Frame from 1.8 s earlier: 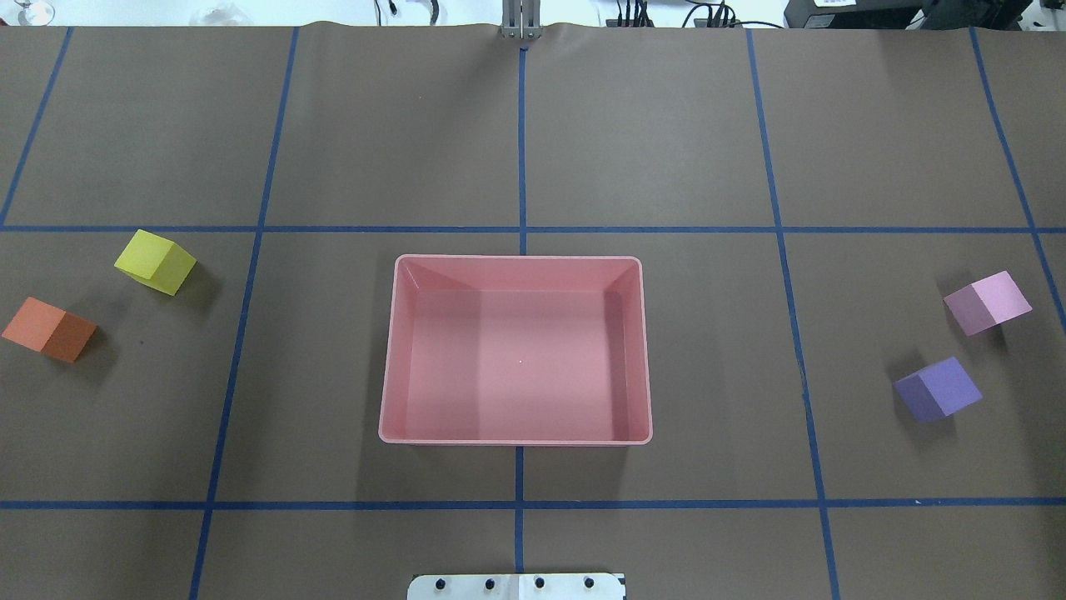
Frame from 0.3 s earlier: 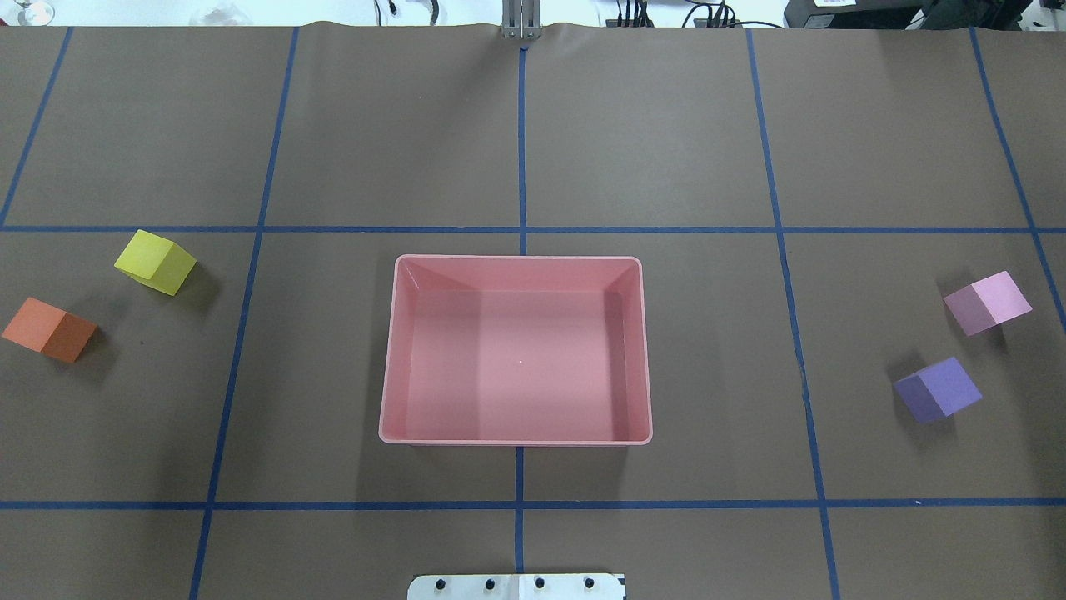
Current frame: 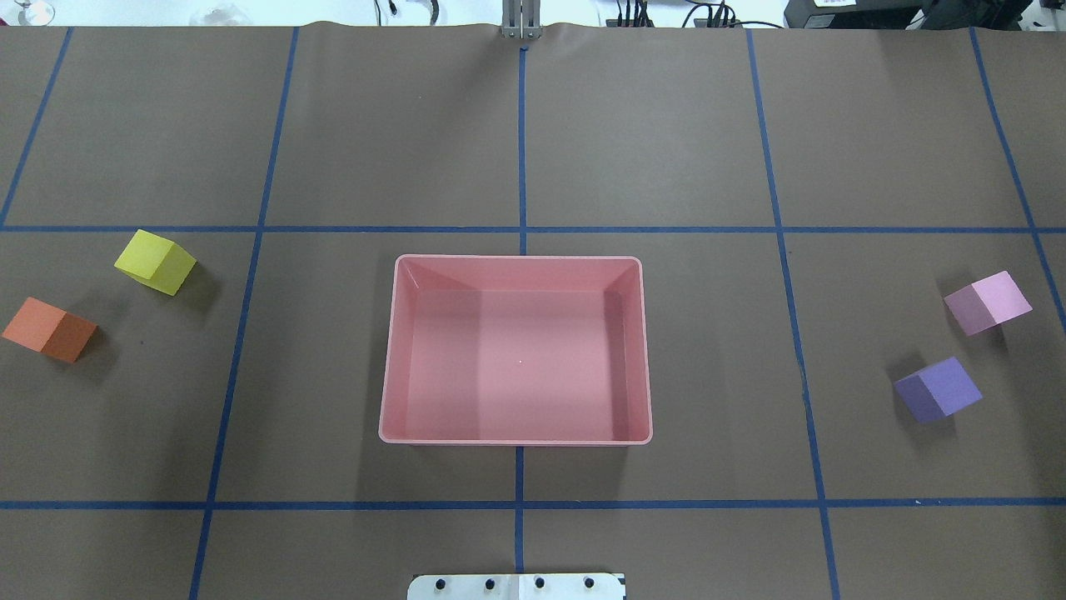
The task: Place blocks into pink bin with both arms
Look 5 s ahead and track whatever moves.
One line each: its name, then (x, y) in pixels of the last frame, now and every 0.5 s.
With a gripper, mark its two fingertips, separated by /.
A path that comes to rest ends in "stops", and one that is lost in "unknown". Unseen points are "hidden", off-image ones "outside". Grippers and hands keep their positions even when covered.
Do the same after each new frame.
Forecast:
orange block: (50, 330) (50, 330) (50, 330) (55, 331) (61, 327) (78, 305) (170, 275) (296, 292) (419, 348) (542, 405) (546, 407)
robot's left gripper: outside outside outside/(49, 319) (18, 317)/(69, 338) (39, 326)/(72, 341) (59, 305)/(92, 319) (140, 267)/(178, 274) (313, 281)/(358, 283) (457, 355)/(507, 357) (475, 363)/(552, 367) (477, 361)/(554, 366)
robot's right gripper: outside outside outside outside outside outside outside outside (1031, 298)/outside (961, 333)/(1020, 317) (934, 366)/(990, 346)

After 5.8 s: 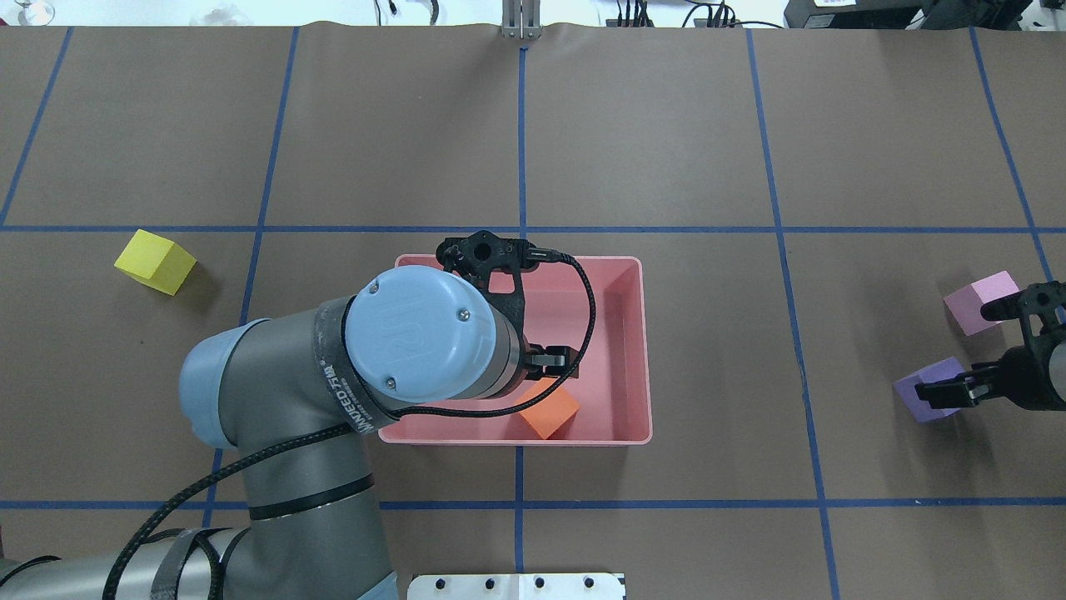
purple block: (934, 390) (932, 388) (915, 374) (845, 336) (703, 309) (574, 315) (536, 334) stops
robot's left gripper: (477, 363)/(553, 367) (475, 362)/(552, 367) (380, 315)/(454, 337) (276, 277)/(339, 310) (213, 264)/(269, 302) (162, 246)/(206, 284) (120, 228)/(162, 263) (112, 236)/(163, 254) (120, 236)/(171, 253) (137, 248)/(186, 268) (141, 254)/(184, 272)
robot's right gripper: (920, 391)/(973, 372) (918, 399)/(969, 381) (898, 382)/(934, 372) (830, 340)/(872, 337) (667, 300)/(716, 307) (546, 297)/(596, 308) (515, 286)/(592, 302) (547, 255)/(626, 269) (597, 245)/(677, 258) (619, 241)/(700, 252) (659, 228)/(740, 233)

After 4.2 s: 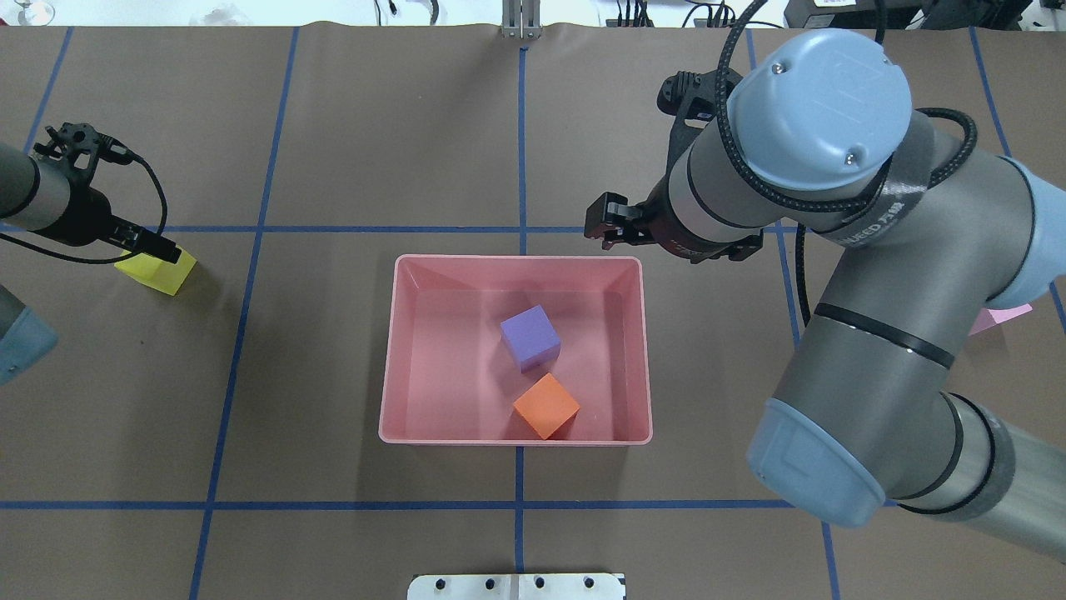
yellow block: (155, 262) (156, 261) (161, 259) (198, 231) (320, 266) (428, 321) (476, 373) stops
robot's left gripper: (129, 240)/(179, 259) (138, 253)/(187, 273) (151, 254)/(185, 268) (186, 227)/(219, 239) (297, 228)/(338, 235) (404, 307)/(449, 314) (400, 307)/(473, 322) stops
robot's right gripper: (607, 243)/(688, 255) (630, 240)/(711, 249) (705, 203)/(786, 204) (842, 165)/(918, 153) (946, 185)/(1014, 165) (993, 223)/(1051, 202) (1017, 258)/outside (995, 270)/(1050, 256) (972, 291)/(1025, 277) (964, 305)/(1016, 290) (961, 308)/(997, 297)

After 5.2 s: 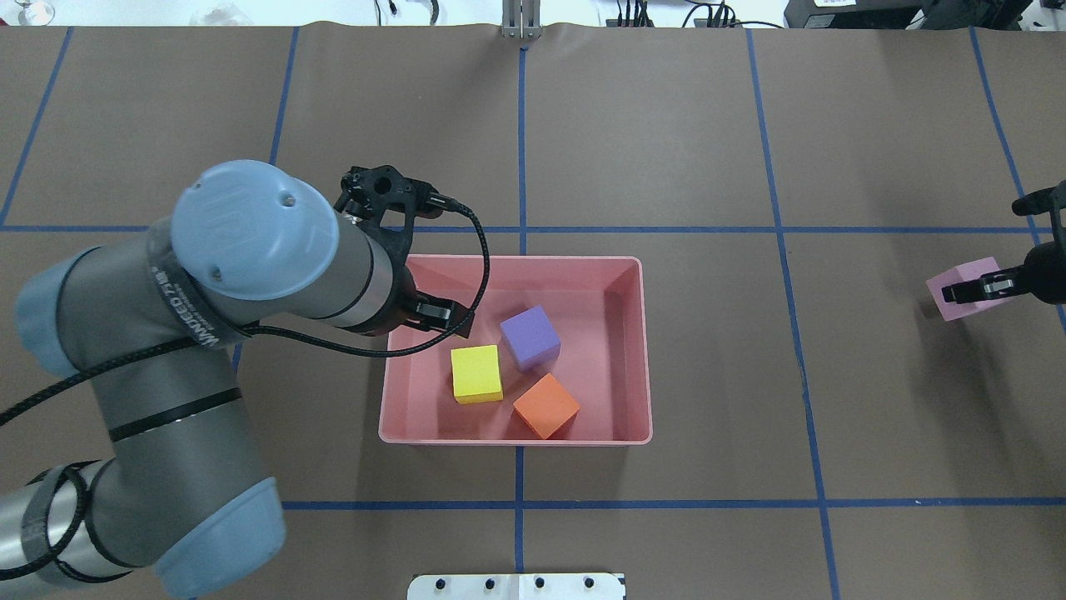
pink block: (968, 288) (894, 250) (755, 255) (656, 287) (614, 329) (599, 337) (591, 336) stops
robot's left gripper: (380, 305)/(452, 325) (266, 257)/(333, 290) (133, 196)/(194, 238) (70, 189)/(133, 231) (48, 201)/(112, 240) (42, 209)/(107, 246) outside/(54, 229) outside outside outside outside
robot's right gripper: (946, 295)/(980, 286) (873, 252)/(910, 252) (720, 240)/(762, 250) (600, 274)/(644, 288) (562, 301)/(616, 320) (602, 245)/(676, 263) (743, 180)/(820, 182) (963, 168)/(1035, 151) outside outside outside

